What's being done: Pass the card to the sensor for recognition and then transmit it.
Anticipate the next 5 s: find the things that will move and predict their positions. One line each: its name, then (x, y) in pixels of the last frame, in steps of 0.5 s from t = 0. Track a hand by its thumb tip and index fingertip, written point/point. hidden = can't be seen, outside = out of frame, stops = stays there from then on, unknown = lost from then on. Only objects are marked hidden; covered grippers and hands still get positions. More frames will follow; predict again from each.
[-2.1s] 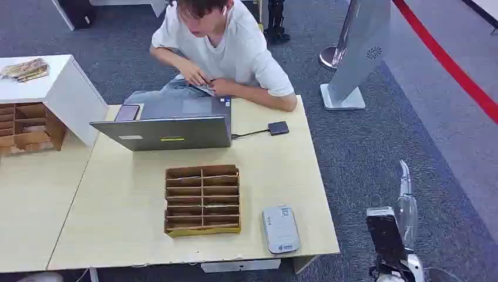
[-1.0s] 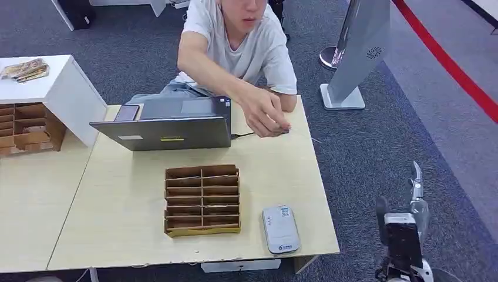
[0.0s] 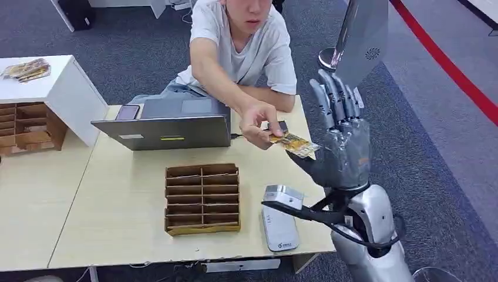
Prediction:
yellow printed card: (295, 144) (269, 129) (263, 131) (261, 129) (258, 132) (256, 135) (254, 137) (244, 158) (244, 173) (245, 184) (255, 192)
grey robot hand: (288, 151)/(312, 80) (278, 145)/(272, 81) (272, 145)/(263, 87) (271, 143)/(259, 98) (267, 142)/(258, 109) (264, 140)/(257, 120) (261, 138)/(256, 131) (249, 158)/(247, 146) (249, 174)/(247, 160) (253, 181)/(251, 167) (262, 189)/(260, 173)
human hand on the left: (271, 141)/(281, 136) (249, 121)/(261, 118) (244, 125)/(255, 122) (241, 125)/(254, 122) (199, 118)/(206, 117) (158, 111)/(158, 113) (116, 104)/(111, 108) (117, 115)/(105, 119) stops
human hand on the right: outside outside (219, 80)/(216, 86) (218, 80)/(215, 86) (218, 82)/(215, 88) (218, 84)/(215, 90) (219, 86)/(216, 93) (212, 87)/(210, 94) stops

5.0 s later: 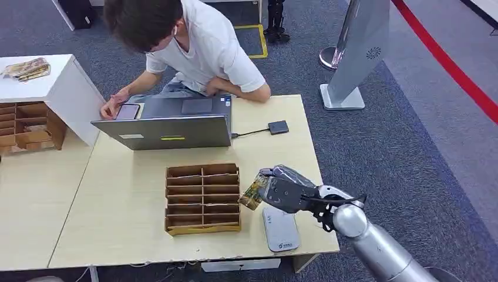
yellow printed card: (255, 192) (266, 199) (269, 206) (270, 212) (271, 217) (273, 221) (275, 222) (275, 220) (275, 218) (278, 200) (274, 169)
grey robot hand: (262, 189)/(260, 173) (272, 195)/(269, 180) (275, 202)/(272, 187) (276, 207)/(272, 193) (277, 212)/(273, 198) (279, 215)/(274, 201) (280, 216)/(275, 202) (280, 214)/(275, 200) (280, 212)/(275, 198) (282, 196)/(278, 184) (279, 167)/(278, 154)
human hand on the left: (114, 113)/(106, 118) (134, 83)/(127, 86) (233, 19)/(239, 26) (221, 31)/(227, 40) (202, 48)/(206, 57) (152, 84)/(146, 90) (123, 106)/(111, 109) (124, 107)/(111, 110) (124, 107)/(111, 111) (121, 104)/(111, 109) (121, 104)/(111, 109)

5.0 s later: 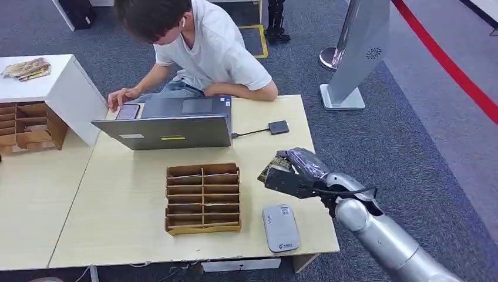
yellow printed card: (274, 169) (259, 141) (250, 125) (247, 104) (220, 83) hidden hidden hidden hidden hidden hidden
grey robot hand: (279, 167)/(278, 154) (264, 142)/(263, 129) (256, 126)/(258, 115) (251, 107)/(250, 98) (240, 125)/(247, 87) (245, 149)/(244, 88) (275, 176)/(245, 114) (298, 199)/(248, 139) (297, 210)/(246, 150) (316, 223)/(268, 158) (335, 236)/(290, 166)
human hand on the right: (206, 88)/(205, 95) (189, 62)/(190, 72) (243, 115)/(244, 153) (233, 108)/(247, 115) (216, 82)/(221, 89) (202, 73)/(205, 80) (204, 81)/(205, 89) (207, 87)/(205, 94) stops

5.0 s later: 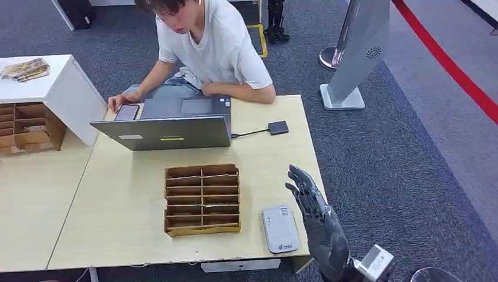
grey robot hand: (335, 236)/(290, 166) (303, 250)/(295, 170) (274, 246)/(293, 176) (271, 230)/(276, 176) (265, 228)/(254, 181) (255, 230)/(238, 183) (248, 227)/(230, 180) (244, 229)/(228, 180) (241, 230)/(227, 181) (240, 230)/(227, 183) (240, 230)/(228, 185)
human hand on the right: (204, 87)/(202, 94) (202, 86)/(199, 94) (198, 83)/(197, 93) (198, 82)/(197, 93) (195, 77)/(191, 86) (205, 96)/(203, 104) (237, 166)/(251, 175) (237, 166)/(246, 175) (238, 167)/(246, 175) (247, 171)/(258, 178) (259, 176)/(272, 182)

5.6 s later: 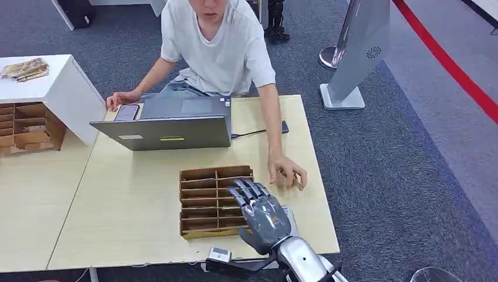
yellow printed card: hidden hidden hidden hidden hidden (186, 73) (183, 75) (179, 78) stops
white card reader: (280, 229) (285, 229) (290, 230) (294, 231) stops
grey robot hand: (240, 229)/(229, 189) (237, 229)/(227, 191) (234, 229)/(224, 194) (230, 229)/(222, 198) (228, 229)/(220, 201) (227, 229)/(220, 203) (228, 225)/(222, 203) (229, 221)/(224, 203) stops
human hand on the right: (272, 181)/(289, 186) (273, 191)/(296, 195) (274, 200)/(302, 204) (275, 209)/(308, 212) (247, 127)/(258, 136) (202, 68)/(196, 72) (185, 76)/(177, 77) (179, 80)/(170, 82) (176, 83)/(168, 85) stops

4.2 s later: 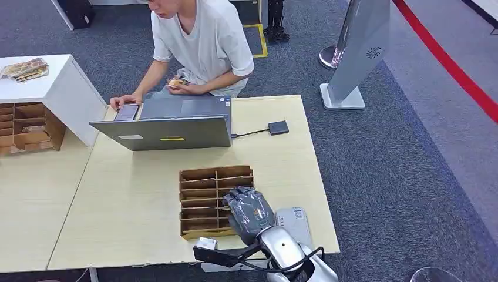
yellow printed card: (177, 81) (177, 81) (177, 81) (178, 81) (179, 81) (180, 79) (185, 77) (200, 83) (216, 106) (232, 130) (241, 144)
yellow printed card: (235, 207) (235, 207) (235, 207) (235, 208) (234, 208) (234, 205) (234, 195) (235, 183) (237, 165) (240, 147) (241, 136)
grey robot hand: (230, 218)/(223, 201) (230, 217)/(223, 200) (231, 217)/(224, 200) (232, 214)/(227, 201) (233, 211)/(229, 201) (232, 208)/(229, 198) (229, 199)/(226, 190) (230, 187)/(227, 178) (238, 169)/(235, 159) (246, 150)/(243, 140) (251, 139)/(247, 129)
human hand on the right: (176, 84)/(167, 86) (176, 84)/(167, 86) (176, 84)/(168, 85) (177, 83)/(169, 85) (177, 83)/(170, 85) (178, 82)/(171, 83) (186, 76)/(176, 79) (208, 68)/(190, 81) (218, 90)/(200, 102) (229, 112)/(210, 124) (236, 125)/(216, 137)

